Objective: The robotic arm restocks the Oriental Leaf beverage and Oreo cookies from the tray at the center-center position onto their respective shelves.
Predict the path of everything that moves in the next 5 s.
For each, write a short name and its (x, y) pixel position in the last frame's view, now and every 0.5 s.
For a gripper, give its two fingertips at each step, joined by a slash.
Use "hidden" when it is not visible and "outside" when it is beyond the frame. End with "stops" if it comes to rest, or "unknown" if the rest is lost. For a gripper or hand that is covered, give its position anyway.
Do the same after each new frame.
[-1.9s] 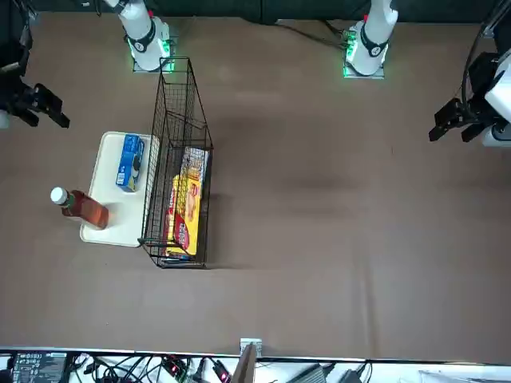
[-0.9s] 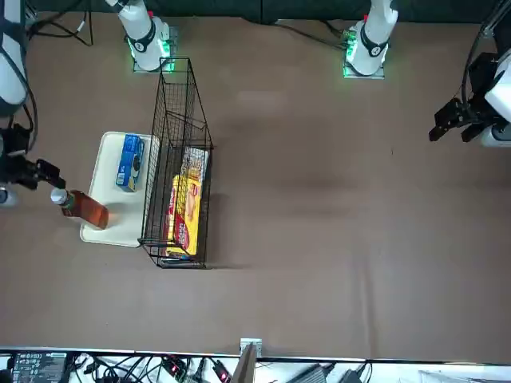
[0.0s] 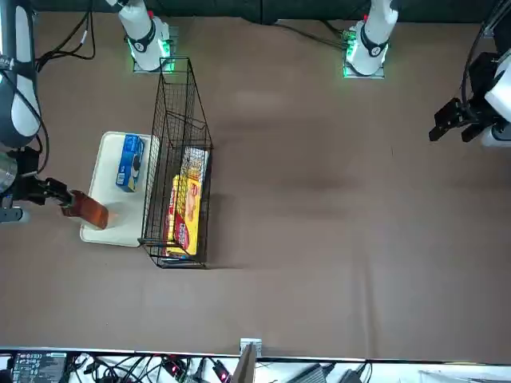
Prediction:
amber tea bottle with white cap: (82, 208) (82, 208) (82, 208) (82, 208) (82, 208) (82, 208) (81, 209) (76, 205) (76, 184) (84, 150) (106, 138)
left gripper: (71, 200)/(46, 202) (74, 200)/(50, 202) (77, 200)/(55, 203) (78, 199)/(58, 203) (77, 199)/(61, 203) (77, 199)/(65, 203) (74, 199)/(63, 203) (66, 193)/(55, 196) (60, 169)/(47, 172) (62, 134)/(49, 138) (78, 122)/(66, 127)

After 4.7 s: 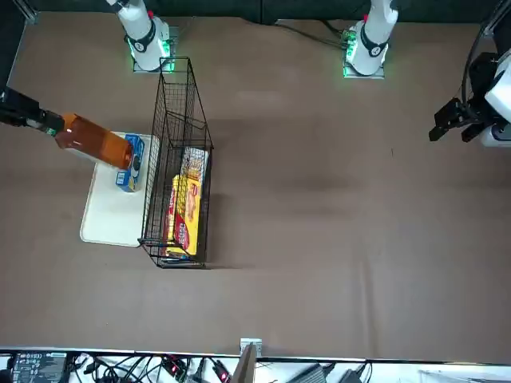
amber tea bottle with white cap: (87, 139) (113, 137) (130, 136) (145, 136) (152, 138) (160, 141) (165, 143) (170, 144) (174, 145) stops
left gripper: (62, 122)/(50, 127) (85, 122)/(74, 128) (104, 123)/(94, 129) (120, 122)/(111, 128) (129, 125)/(121, 130) (139, 128)/(131, 133) (145, 129)/(137, 134) (151, 130)/(144, 135) (156, 131)/(149, 136) (159, 133)/(151, 138) (158, 134)/(151, 140)

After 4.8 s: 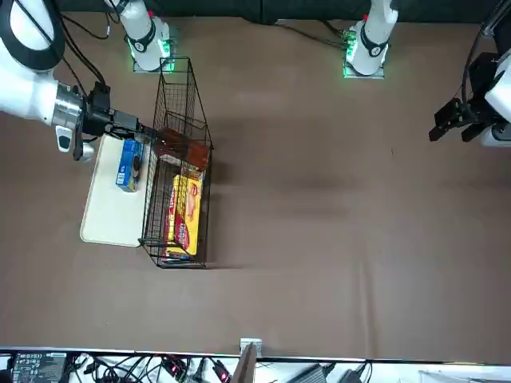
left gripper: (159, 133)/(152, 139) (151, 135)/(144, 143) (125, 134)/(114, 142) (107, 134)/(95, 141) (101, 140)/(84, 143) (113, 156)/(94, 158) (125, 170)/(106, 172) (135, 174)/(118, 174) (137, 171)/(120, 173) (139, 168)/(121, 170) (140, 165)/(123, 167)

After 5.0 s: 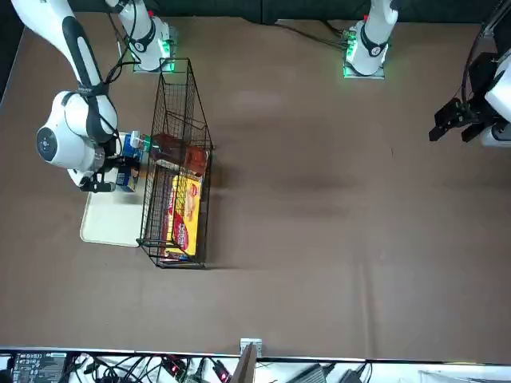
blue Oreo cookie box: (130, 163) (128, 163) (123, 164) (103, 163) (67, 147) (63, 134) (91, 124) (122, 119) (147, 121) (158, 128) (163, 136)
left gripper: (140, 165)/(123, 167) (140, 165)/(125, 167) (135, 167)/(120, 168) (116, 168)/(100, 169) (84, 153)/(64, 155) (82, 142)/(60, 144) (109, 133)/(88, 135) (139, 128)/(119, 131) (163, 130)/(144, 132) (171, 132)/(151, 135) (172, 132)/(150, 135)

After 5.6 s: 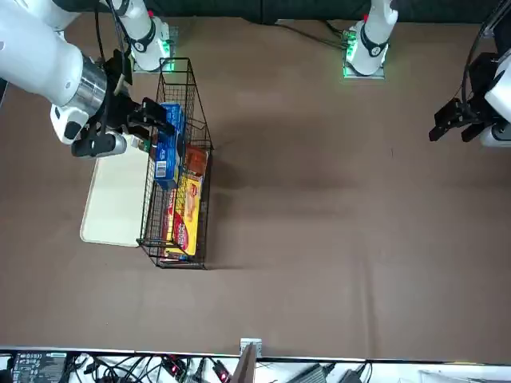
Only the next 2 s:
left gripper: (174, 132)/(148, 136) (139, 132)/(112, 137) (105, 133)/(75, 138) (70, 134)/(38, 138) (70, 132)/(37, 135)

